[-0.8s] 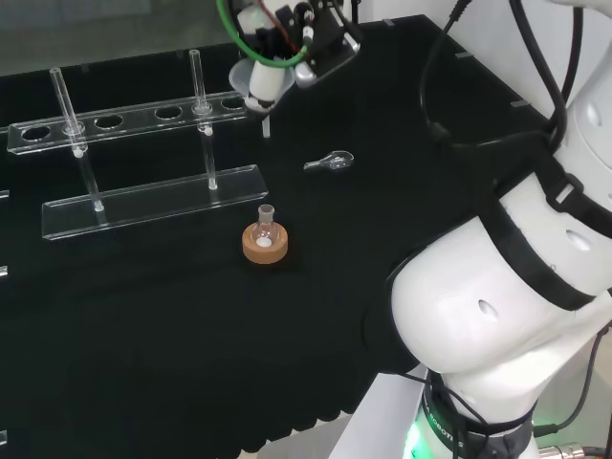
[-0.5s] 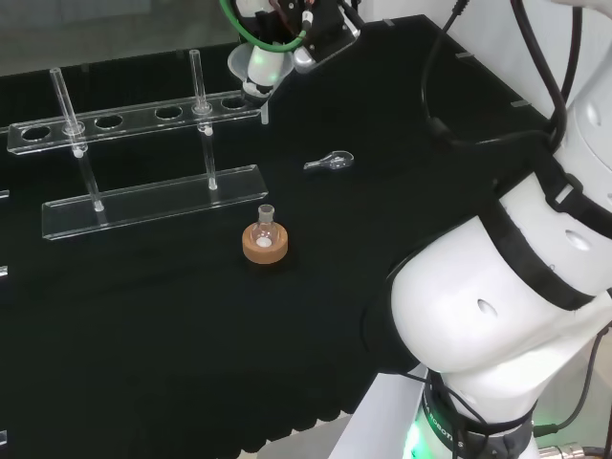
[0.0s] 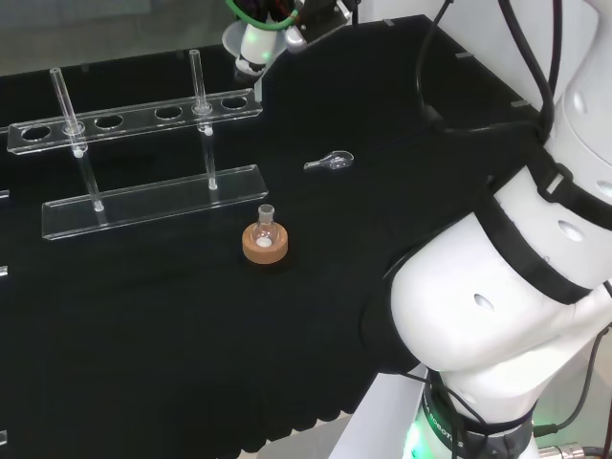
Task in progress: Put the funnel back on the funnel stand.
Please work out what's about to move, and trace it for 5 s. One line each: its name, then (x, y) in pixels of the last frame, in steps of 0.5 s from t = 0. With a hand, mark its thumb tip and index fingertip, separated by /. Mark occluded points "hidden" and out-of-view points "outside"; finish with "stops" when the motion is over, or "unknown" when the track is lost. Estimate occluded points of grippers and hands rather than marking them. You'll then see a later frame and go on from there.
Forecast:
translucent plastic funnel: (255, 54) (246, 54) (238, 53) (230, 52) (231, 55) (237, 66) (238, 78) (234, 98) stops
robot hand: (245, 77)/(252, 36) (236, 74)/(244, 35) (228, 72)/(236, 34) (220, 71)/(229, 33) (222, 76)/(231, 36) (229, 86)/(237, 47) (229, 100)/(238, 57) (213, 99)/(222, 38) (215, 88)/(224, 22) (226, 77)/(237, 8) (246, 67)/(260, 0)

